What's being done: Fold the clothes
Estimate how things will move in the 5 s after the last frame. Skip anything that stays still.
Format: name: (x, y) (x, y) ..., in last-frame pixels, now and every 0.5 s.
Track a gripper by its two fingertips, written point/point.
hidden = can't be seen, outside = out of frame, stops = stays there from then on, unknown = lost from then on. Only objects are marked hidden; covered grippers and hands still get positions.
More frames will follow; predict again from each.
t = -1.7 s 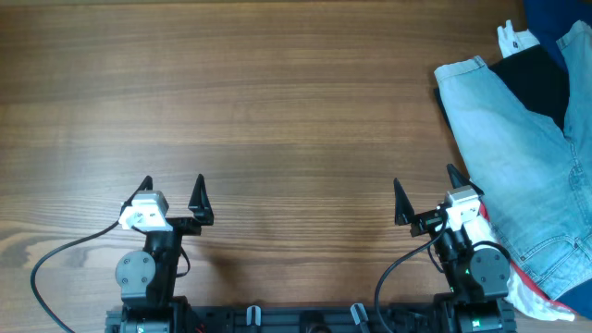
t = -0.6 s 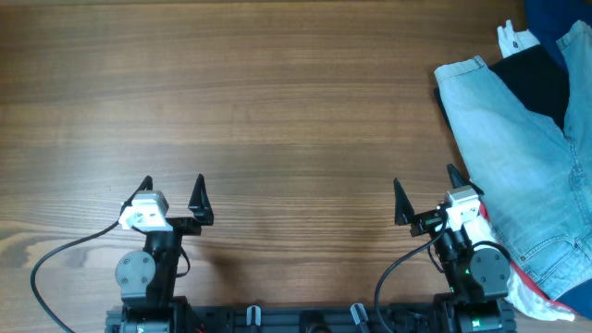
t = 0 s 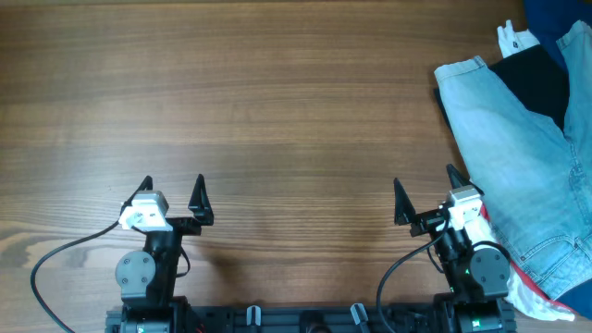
robot's left gripper: (148, 177)/(197, 176) (140, 176)/(191, 173) (148, 162)/(197, 155) stops
robot's right gripper: (397, 180)/(445, 166) (413, 166)/(465, 157) (416, 116)/(469, 113) (457, 132)/(501, 137) (449, 141)/(487, 147) (461, 144)/(476, 146) (470, 145)/(470, 145) (385, 78)/(390, 77) (441, 137)/(479, 133) (473, 151)/(480, 151) (506, 116)/(506, 116)

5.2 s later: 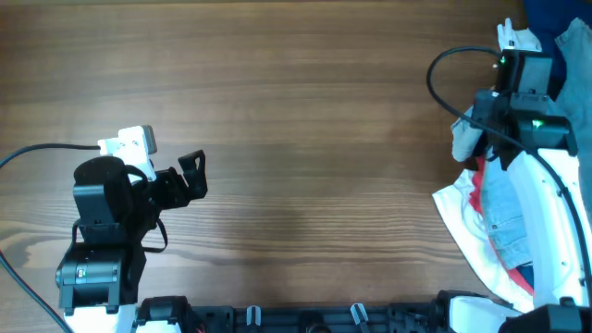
light blue denim shorts: (535, 154) (519, 147) (491, 129) (443, 124) (394, 120) (375, 118) (369, 125) (251, 144) (218, 151) (217, 152) (232, 149)
robot's left gripper: (152, 161)/(200, 156) (152, 161)/(200, 156) (151, 160)/(200, 154) (155, 158)/(203, 153) (223, 145)/(264, 147) (293, 166)/(324, 155) (306, 175)/(307, 175) (155, 158)/(156, 157) (163, 202)/(192, 169) (211, 203)/(249, 184) (221, 215)/(258, 195)
robot's right gripper: (501, 101)/(501, 101) (467, 105)/(471, 105) (398, 74)/(398, 74) (324, 81)/(371, 64) (443, 117)/(499, 127) (445, 124)/(501, 135) (445, 124)/(501, 135) (445, 124)/(502, 134) (402, 121)/(448, 124) (352, 109)/(378, 116) (372, 109)/(373, 110)

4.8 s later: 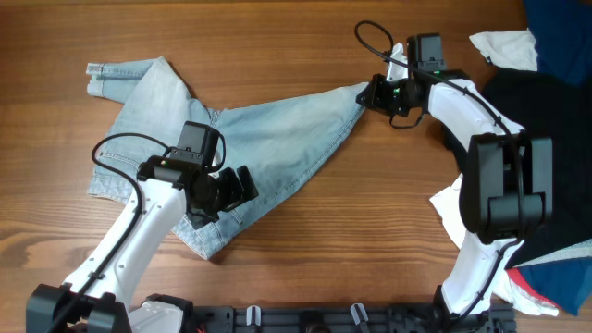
light blue denim shorts: (217, 152) (262, 145) (277, 142) (277, 142) (272, 136) (265, 129) (265, 129) (265, 129) (265, 128) (280, 134) (298, 141)
robot's left gripper: (214, 207)/(252, 189) (235, 223)/(274, 205) (239, 199)/(265, 182) (251, 185)/(258, 180) (196, 151)/(197, 149) (206, 215)/(227, 194) (232, 230)/(257, 212) (241, 224)/(260, 201) (241, 210)/(247, 202) (229, 190)/(230, 189) (159, 156)/(163, 154)
robot's right gripper: (359, 99)/(363, 101) (437, 94)/(438, 94) (441, 106)/(442, 106) (442, 107)/(443, 107) (438, 110)/(439, 111) (439, 114)/(440, 114) (439, 114)/(440, 114) (439, 114)/(440, 114) (439, 115)/(440, 115) (442, 125)/(443, 126) (518, 100)/(519, 100)

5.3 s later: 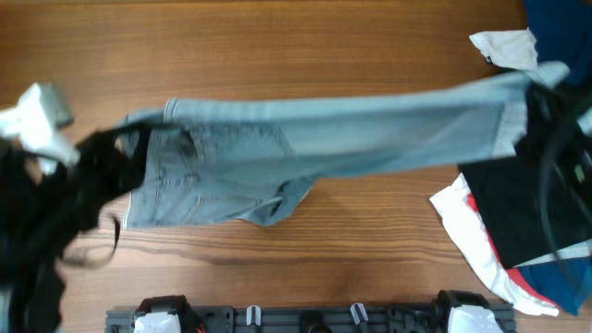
light blue denim shorts: (310, 146) (298, 49) (311, 62) (301, 65) (302, 43) (306, 71) (309, 100) (297, 127) (283, 148) (276, 179) (276, 181)
robot's left gripper: (146, 138)/(150, 136) outside (185, 47)/(187, 47) (176, 25)/(178, 24) outside outside (176, 85)/(178, 84) (178, 157)/(179, 156) (185, 199)/(186, 198) (162, 218)/(197, 204) (172, 166)/(203, 151)
robot's right gripper: (531, 83)/(532, 83) outside (498, 35)/(498, 36) (466, 29)/(466, 30) outside outside (467, 48)/(468, 48) (440, 118)/(441, 119) (450, 164)/(452, 164) (452, 159)/(476, 169) (370, 111)/(396, 108)

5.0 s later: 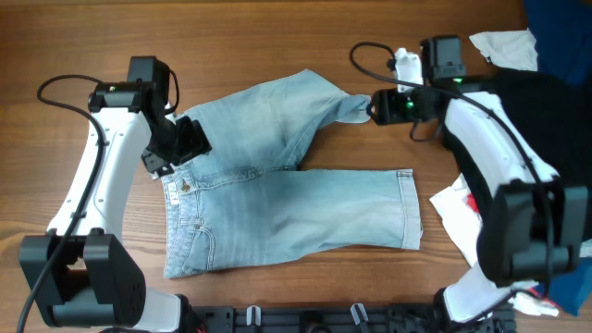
light blue denim shorts: (276, 181) (276, 181) (291, 171) (353, 129) (357, 127) (357, 127) (357, 127) (345, 122) (326, 115) (281, 108) (271, 106)
robot's left gripper: (172, 165)/(203, 150) (173, 163)/(204, 148) (176, 159)/(206, 144) (177, 168)/(208, 152) (190, 129)/(220, 114) (240, 90)/(262, 88) (267, 91)/(290, 95) (280, 93)/(291, 95) (250, 92)/(250, 92) (178, 109)/(179, 109) (149, 164)/(189, 140)
robot's right gripper: (369, 109)/(395, 105) (358, 113)/(383, 103) (367, 106)/(368, 106) (448, 50)/(453, 50) (489, 98)/(519, 100) (442, 106)/(472, 113) (437, 113)/(466, 119) (437, 114)/(464, 121) (437, 115)/(464, 122) (421, 116)/(448, 120) (397, 157)/(426, 163)

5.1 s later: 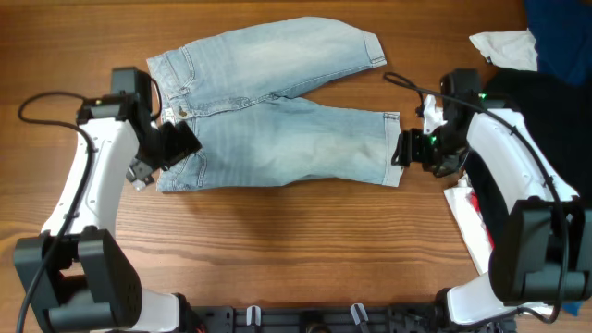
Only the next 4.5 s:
light blue denim shorts: (271, 106) (271, 106) (271, 106) (271, 108) (269, 112) (260, 125) (269, 130) (278, 136) (273, 135) (272, 128)
robot's left gripper: (152, 175)/(191, 151) (174, 198)/(200, 174) (175, 187)/(183, 173) (176, 194)/(184, 182) (177, 199)/(177, 199) (168, 206)/(168, 206) (166, 216)/(166, 216) (163, 206)/(163, 206) (158, 137)/(158, 137) (146, 125)/(158, 111)
robot's right gripper: (393, 163)/(422, 168) (386, 163)/(413, 168) (386, 164)/(413, 169) (386, 165)/(414, 170) (386, 168)/(414, 174) (370, 190)/(392, 196) (393, 175)/(393, 175) (420, 135)/(420, 135) (387, 104)/(388, 104) (357, 54)/(391, 58)

